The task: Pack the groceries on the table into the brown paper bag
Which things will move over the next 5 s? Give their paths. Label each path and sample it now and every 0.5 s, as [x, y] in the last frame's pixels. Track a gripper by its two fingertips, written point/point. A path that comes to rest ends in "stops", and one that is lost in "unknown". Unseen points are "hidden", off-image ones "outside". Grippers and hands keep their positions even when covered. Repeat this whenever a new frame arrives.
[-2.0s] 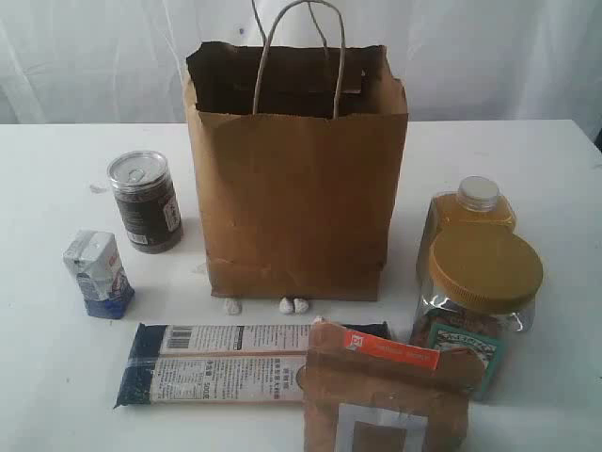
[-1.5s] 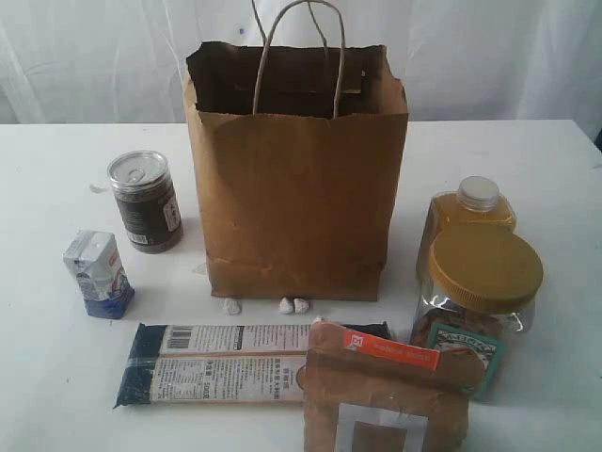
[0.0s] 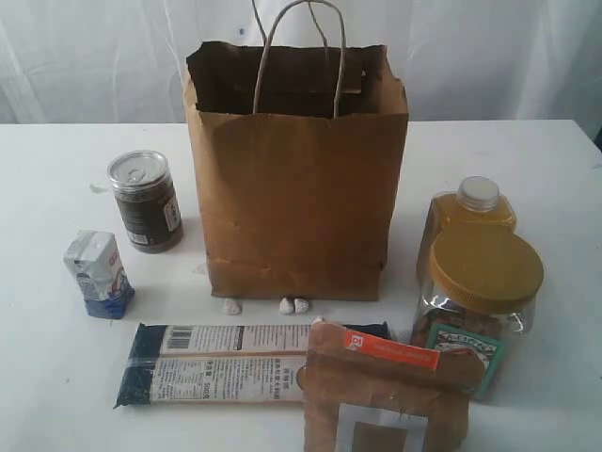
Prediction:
clear nut jar with gold lid: [474, 313] [474, 313] [474, 313] [474, 313] [474, 313] [474, 313] [474, 313] [474, 313] [476, 295] [488, 204] [499, 113]
robot's right gripper: outside outside [522, 270]/outside [511, 307]/[595, 269] [530, 307]/outside [468, 256]/[557, 217] [440, 273]/[535, 239] [426, 278]/[513, 244] [429, 289]/[508, 258] [435, 217]/[524, 190] [459, 40]/[566, 21]

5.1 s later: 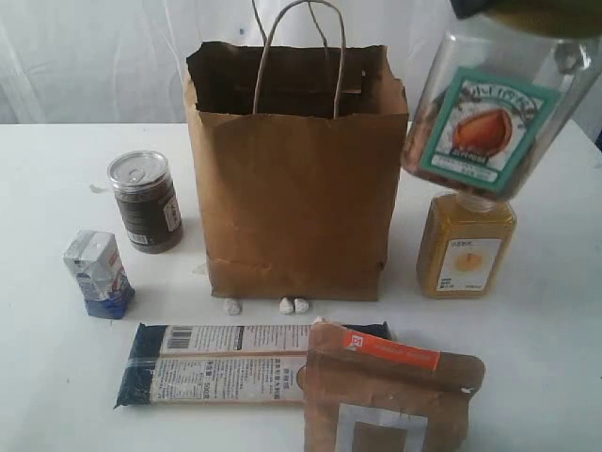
clear nut jar with gold lid: [501, 95] [455, 24] [415, 8] [336, 26] [310, 70] [299, 109] [298, 139] [308, 186] [315, 201] hidden hidden
small white lump: [232, 306] [232, 306] [232, 306] [232, 306] [232, 306] [231, 308] [227, 314] [224, 321] stops
small white lump: [286, 306] [286, 306] [286, 306] [286, 306] [285, 307] [284, 308] [282, 315] [279, 323] stops
small white lump: [301, 305] [301, 305] [301, 305] [301, 305] [301, 307] [301, 308] [301, 314] [301, 322] stops
robot's right gripper: outside outside outside outside [260, 19]/[342, 1] [254, 58]/[331, 39] [253, 98]/[327, 81] [270, 158]/[339, 136] [273, 172]/[342, 148] [269, 165]/[345, 144] [267, 79]/[354, 63]

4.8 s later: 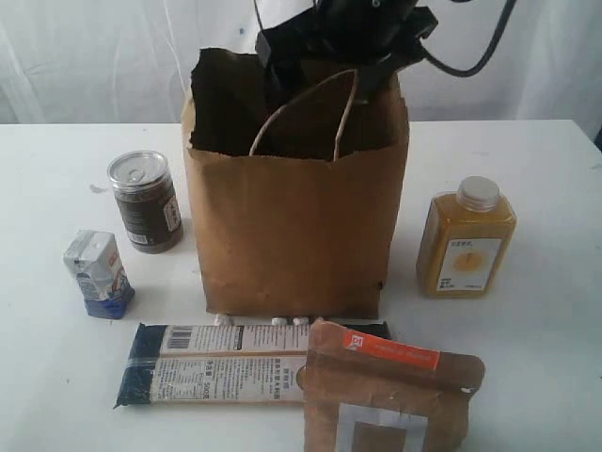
robot's right gripper: [270, 112]/[354, 94] [264, 40]/[351, 27] outside outside outside outside [600, 187]/outside outside outside outside outside

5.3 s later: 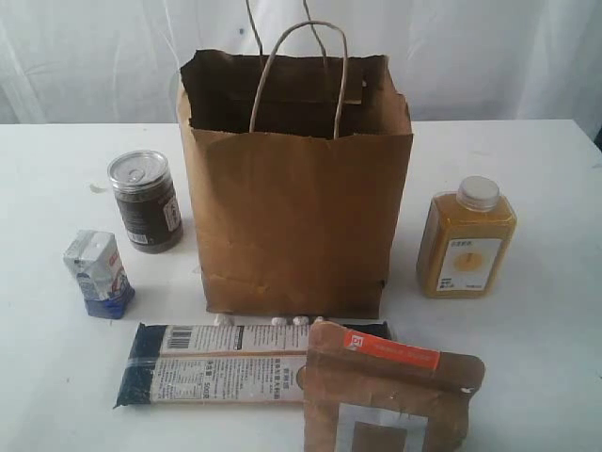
robot's left gripper: outside outside outside outside outside outside [99, 222]/[100, 224] outside outside outside/[40, 172] [23, 161]/[96, 151]

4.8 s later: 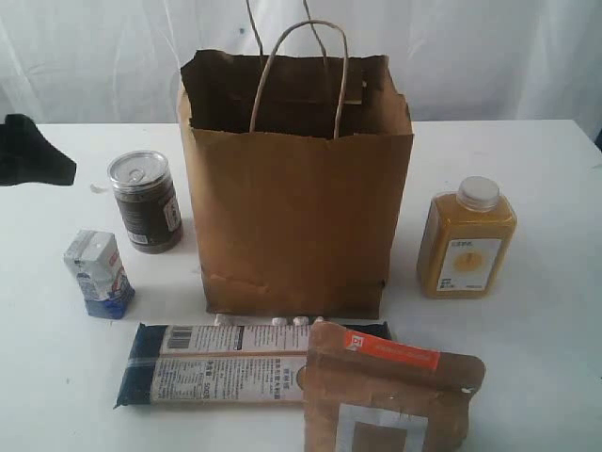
dark can with silver lid: [146, 202] [146, 202] [146, 202] [146, 202] [146, 202] [140, 196] [104, 131] [105, 39] [175, 19] [221, 40] [272, 77]
robot's left gripper: [4, 185]/[80, 172] [64, 132]/[135, 136] [91, 152]/[159, 161] [115, 159]/[181, 166] [117, 178]/[181, 189] [127, 188]/[177, 196] [91, 128]/[147, 142] outside outside outside/[255, 10] [251, 52]/[303, 70]

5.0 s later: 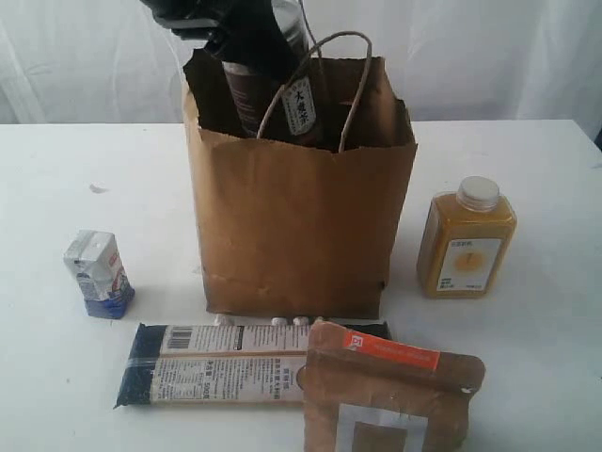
dark can with silver lid: [272, 77] [275, 113] [304, 131] [239, 89] [224, 81] [254, 94] [285, 106] [315, 119] [334, 130] [323, 127] [304, 119]
robot's left gripper: [251, 52]/[303, 70] [254, 109]/[301, 128] [294, 113]/[335, 128] [227, 61]/[271, 92] [211, 53]/[257, 88] [256, 55]/[303, 77] [288, 80]/[333, 94] [311, 108]/[352, 121] [332, 121]/[375, 141] [287, 91]/[334, 122] [267, 87]/[329, 122]

